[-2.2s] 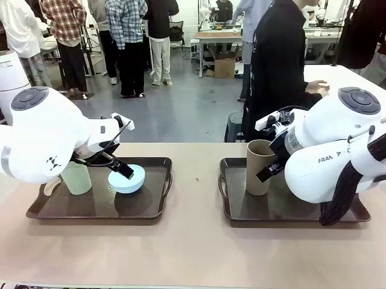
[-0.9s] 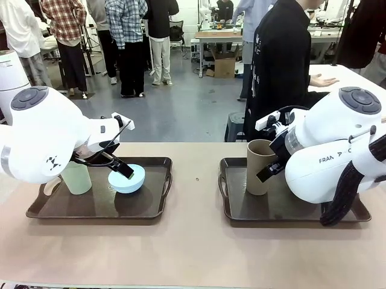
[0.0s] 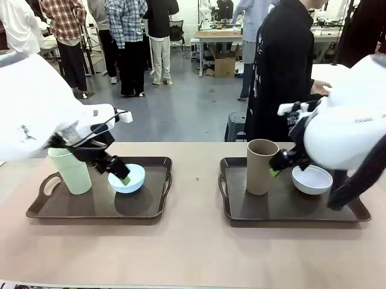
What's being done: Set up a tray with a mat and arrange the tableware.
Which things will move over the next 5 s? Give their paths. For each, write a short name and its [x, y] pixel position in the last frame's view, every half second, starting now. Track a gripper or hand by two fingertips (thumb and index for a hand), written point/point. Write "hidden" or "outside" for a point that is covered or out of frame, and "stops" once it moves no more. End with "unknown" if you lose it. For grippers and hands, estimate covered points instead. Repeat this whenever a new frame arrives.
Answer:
teal cloth mat: hidden hidden hidden [340, 78] [320, 86] [308, 92] [291, 99] [280, 109] [277, 118] [277, 123] [279, 122]
hand on the left: outside outside outside [353, 64]/[356, 70] [327, 79]/[330, 85] [307, 89]/[310, 94] [280, 95]/[283, 101] [263, 103]/[263, 109] [258, 109]/[255, 115] [255, 113]/[251, 119] [256, 113]/[252, 118]
hand on the right: [331, 86]/[330, 93] outside outside [329, 96]/[330, 99] [316, 86]/[320, 89] [308, 83]/[312, 86] [295, 91]/[298, 92] [288, 99]/[291, 101] [289, 108]/[295, 112] [293, 114]/[299, 118] [297, 115]/[304, 119]
robot's left gripper: [124, 184]/[103, 173] [89, 200]/[64, 188] [93, 158]/[69, 158] [77, 137]/[61, 146] [69, 91]/[72, 126] stops
robot's right gripper: [300, 168]/[273, 173] [326, 163]/[295, 168] [314, 172]/[290, 165] [337, 166]/[320, 148] [337, 137]/[357, 98] [334, 136]/[353, 97] stops

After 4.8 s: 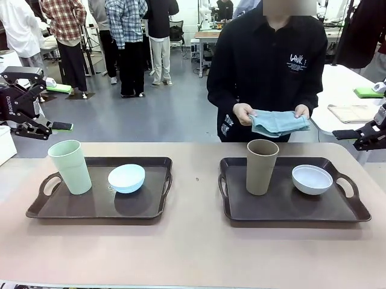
teal cloth mat: [279, 123] [280, 122] [277, 122] [265, 114] [262, 112] [261, 113] [260, 113] [261, 114] [264, 115] [268, 109] [265, 105]
hand on the left: [256, 113]/[252, 119] [256, 112]/[253, 118] [253, 111]/[251, 117] [251, 94]/[251, 100] [254, 88]/[254, 95] [260, 84]/[257, 92] [265, 80]/[260, 90] [259, 83]/[258, 90] [233, 83]/[229, 90] [222, 76]/[226, 87] [245, 53]/[249, 60]
hand on the right: [297, 116]/[303, 119] [298, 115]/[304, 119] [296, 114]/[302, 117] [282, 117]/[289, 123] [276, 109]/[281, 116] [272, 99]/[276, 106] [269, 88]/[270, 95] [270, 85]/[271, 93] [291, 85]/[301, 89] [306, 87]/[317, 92] [309, 106]/[313, 109]
robot's left gripper: [69, 91]/[70, 126] [69, 91]/[70, 127] [80, 89]/[77, 116] [148, 99]/[131, 96] [145, 104]/[131, 101] [187, 152]/[188, 137] [188, 148]/[186, 133] [209, 160]/[208, 145] [215, 161]/[216, 144] [227, 167]/[231, 148] [245, 176]/[247, 158]
robot's right gripper: [335, 135]/[354, 96] [335, 135]/[354, 96] [336, 136]/[352, 99] [370, 140]/[351, 116] [370, 145]/[346, 124] [351, 153]/[318, 142] [349, 156]/[317, 145] [356, 159]/[324, 155] [354, 160]/[322, 156] [349, 164]/[320, 164] [344, 169]/[317, 169]

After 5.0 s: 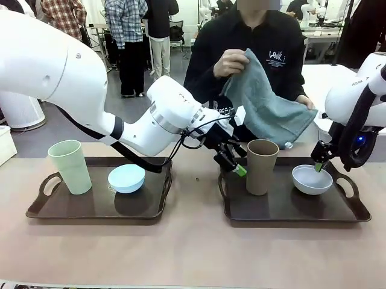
tall brown cup: [261, 167] [262, 168] [262, 168] [262, 167] [262, 166] [259, 160] [257, 146] [261, 107] stops
white bowl: [312, 179] [312, 179] [312, 179] [312, 179] [312, 179] [311, 172] [315, 159] [337, 139] [341, 136] stops
teal cloth mat: [265, 105] [262, 105] [258, 104] [253, 99] [249, 94] [245, 95] [246, 99] [266, 105] [279, 107] [284, 131] [288, 162]
hand on the left: [245, 53]/[249, 60] [262, 54]/[259, 62] [269, 54]/[263, 63] [262, 53]/[257, 60] [255, 52]/[251, 58] [251, 58]/[246, 64] [248, 64]/[242, 70] outside outside outside outside
hand on the right: [309, 106]/[313, 109] [285, 77]/[285, 81] [268, 59]/[266, 64] [264, 58]/[262, 63] [259, 56]/[258, 62] [257, 60]/[255, 66] [265, 64]/[262, 70] [306, 62]/[300, 69] [340, 63]/[335, 70] [344, 90]/[344, 96] [341, 124]/[345, 128]
robot's left gripper: [245, 176]/[247, 158] [250, 175]/[251, 157] [254, 180]/[255, 162] [264, 180]/[264, 170] [265, 178]/[265, 170] [260, 174]/[261, 160] [254, 162]/[255, 147] [260, 115]/[261, 96] [258, 121]/[259, 103] [260, 118]/[261, 100] [260, 118]/[261, 99]
robot's right gripper: [344, 169]/[317, 169] [339, 173]/[313, 173] [336, 179]/[310, 178] [325, 182]/[314, 181] [321, 181]/[317, 180] [320, 177]/[318, 177] [328, 159]/[327, 159] [356, 137]/[354, 138] stops

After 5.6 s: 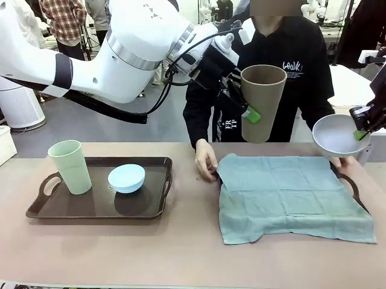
tall brown cup: [262, 103] [262, 103] [262, 103] [262, 103] [261, 104] [254, 131] [256, 138] [258, 153] [261, 158] [260, 160] [256, 165]
white bowl: [341, 135] [341, 135] [341, 135] [341, 135] [341, 136] [334, 151] [329, 155] [319, 170] [313, 173] [310, 177] [310, 178]
hand on the left: [216, 166]/[215, 179] [217, 153]/[214, 158] [214, 141]/[213, 147] [228, 129]/[228, 134] [234, 125]/[235, 129] outside [282, 118]/[286, 123] [321, 113]/[324, 118] [340, 114]/[343, 119] outside outside
hand on the right: [338, 165]/[346, 167] [321, 148]/[327, 151] [310, 135]/[317, 137] [285, 124]/[285, 128] [289, 122]/[290, 126] [292, 114]/[294, 117] [300, 105]/[304, 103] [316, 99]/[323, 98] [330, 98]/[337, 99] [340, 94]/[347, 96] [342, 89]/[349, 90]
robot's left gripper: [260, 118]/[261, 99] [260, 118]/[261, 99] [260, 118]/[261, 99] [260, 118]/[261, 99] [260, 119]/[260, 100] [252, 158]/[257, 140] [253, 153]/[258, 136] [255, 169]/[259, 151] [259, 175]/[263, 157] [258, 174]/[263, 157] [255, 178]/[260, 163]
robot's right gripper: [359, 136]/[357, 136] [359, 136]/[357, 136] [359, 136]/[357, 136] [359, 136]/[357, 136] [359, 137]/[357, 137] [344, 158]/[342, 158] [344, 157]/[342, 157] [333, 173]/[331, 173] [326, 176]/[324, 175] [323, 180]/[321, 180] [322, 179]/[321, 179]

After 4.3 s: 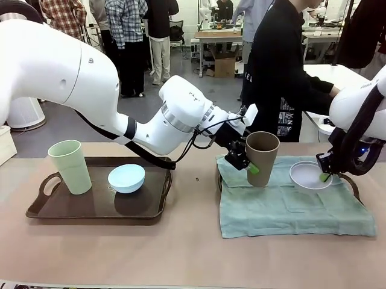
tall brown cup: [261, 158] [258, 163] [255, 166] stops
beige cloth mat: hidden hidden [335, 94] [318, 98] [306, 99] [283, 96] [240, 97] [217, 101] [195, 104] [172, 102] [151, 104]
hand on the left: outside outside [337, 91]/[337, 96] [312, 92]/[312, 97] [294, 90]/[292, 96] [267, 85]/[265, 90] [224, 82]/[218, 89] [209, 84]/[203, 89] [194, 86]/[188, 90] [171, 84]/[165, 88] [149, 86]/[143, 89]
hand on the right: [340, 96]/[347, 98] [341, 91]/[348, 93] [334, 83]/[342, 83] [319, 85]/[327, 86] [309, 87]/[318, 87] [294, 85]/[299, 87] [255, 90]/[261, 95] [229, 95]/[232, 100] [203, 100]/[203, 106] [178, 100]/[179, 107] [159, 101]/[160, 108]
robot's left gripper: [259, 174]/[263, 156] [256, 176]/[261, 161] [252, 180]/[257, 163] [252, 179]/[257, 162] [237, 176]/[238, 162] [198, 156]/[188, 140] [131, 141]/[113, 124] [145, 147]/[128, 131] [142, 137]/[123, 123] [79, 101]/[65, 113] [80, 87]/[73, 105]
robot's right gripper: [324, 179]/[322, 179] [321, 179]/[320, 179] [332, 178]/[314, 178] [330, 177]/[315, 177] [348, 165]/[322, 165] [382, 156]/[348, 159] outside/[355, 157] outside/[355, 158] outside/[352, 153] [362, 132]/[334, 115] [354, 127]/[337, 100]

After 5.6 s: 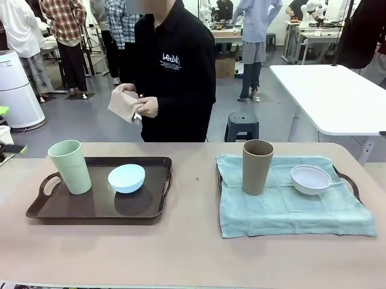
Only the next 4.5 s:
beige cloth mat: [125, 107] [127, 113] [122, 113] [116, 117] [115, 115] [115, 113] [119, 108] [124, 108] [121, 109] [119, 109]
hand on the left: [122, 88]/[116, 91] [115, 94]/[109, 97] [101, 96]/[95, 100] [96, 99]/[89, 103] [96, 97]/[88, 101] [105, 89]/[97, 94] [113, 81]/[109, 90] [120, 78]/[115, 88] [118, 80]/[112, 87] [115, 78]/[108, 84]
hand on the right: [136, 102]/[138, 110] [144, 106]/[148, 113] [139, 102]/[146, 109] [138, 108]/[142, 114] [138, 104]/[140, 112] [137, 111]/[140, 120] [128, 101]/[131, 107] [117, 81]/[112, 89] [124, 81]/[119, 88] [125, 80]/[121, 89]
robot's left gripper: [6, 115]/[21, 150] [9, 116]/[24, 151] [8, 116]/[23, 151] [7, 116]/[23, 151] [7, 116]/[23, 151] [7, 116]/[23, 151] [7, 116]/[23, 151] [40, 121]/[41, 143] [24, 117]/[18, 119] [26, 121]/[29, 120]
robot's right gripper: [382, 136]/outside [384, 137]/outside [385, 137]/outside [385, 137]/outside [385, 137]/outside [385, 137]/outside [385, 137]/outside [315, 112]/[304, 68] [273, 96]/[245, 66] [263, 96]/[232, 73]

